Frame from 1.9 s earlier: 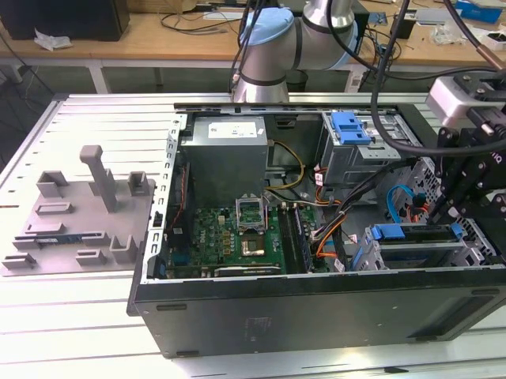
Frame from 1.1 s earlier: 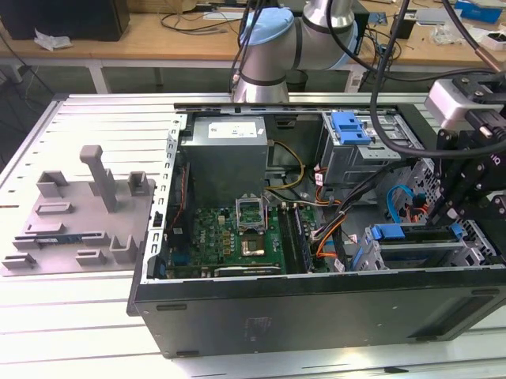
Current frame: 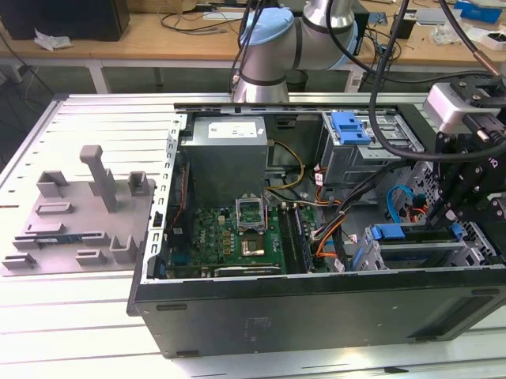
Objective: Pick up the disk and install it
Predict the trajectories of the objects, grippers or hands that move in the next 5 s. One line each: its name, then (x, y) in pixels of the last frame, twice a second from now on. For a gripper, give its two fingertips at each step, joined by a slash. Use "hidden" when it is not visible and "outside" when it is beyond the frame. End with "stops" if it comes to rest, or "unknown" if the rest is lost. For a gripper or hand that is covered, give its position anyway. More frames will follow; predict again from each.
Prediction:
gripper: (437, 218)/(439, 223) (437, 219)/(439, 223) (436, 220)/(438, 224) (435, 221)/(437, 225) (434, 222)/(437, 226) (434, 222)/(436, 226) (434, 222)/(436, 226) (434, 222)/(436, 226) (429, 218)/(436, 231) (429, 216)/(436, 229) (427, 208)/(435, 222)

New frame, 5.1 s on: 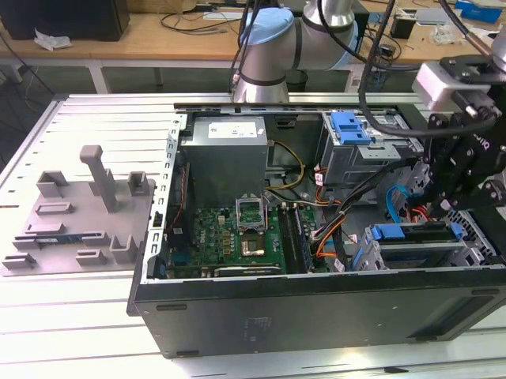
gripper: (427, 207)/(434, 220) (428, 194)/(436, 207) (429, 182)/(436, 194) (429, 176)/(437, 188) (430, 177)/(438, 189) (430, 178)/(438, 190) stops

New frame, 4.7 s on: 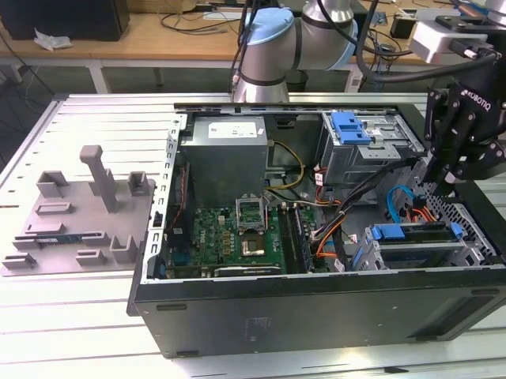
gripper: (431, 181)/(440, 193) (430, 181)/(439, 193) (429, 180)/(438, 191) (428, 180)/(437, 191) (426, 181)/(435, 192) (421, 189)/(429, 199) (420, 190)/(428, 200) (419, 191)/(428, 201) stops

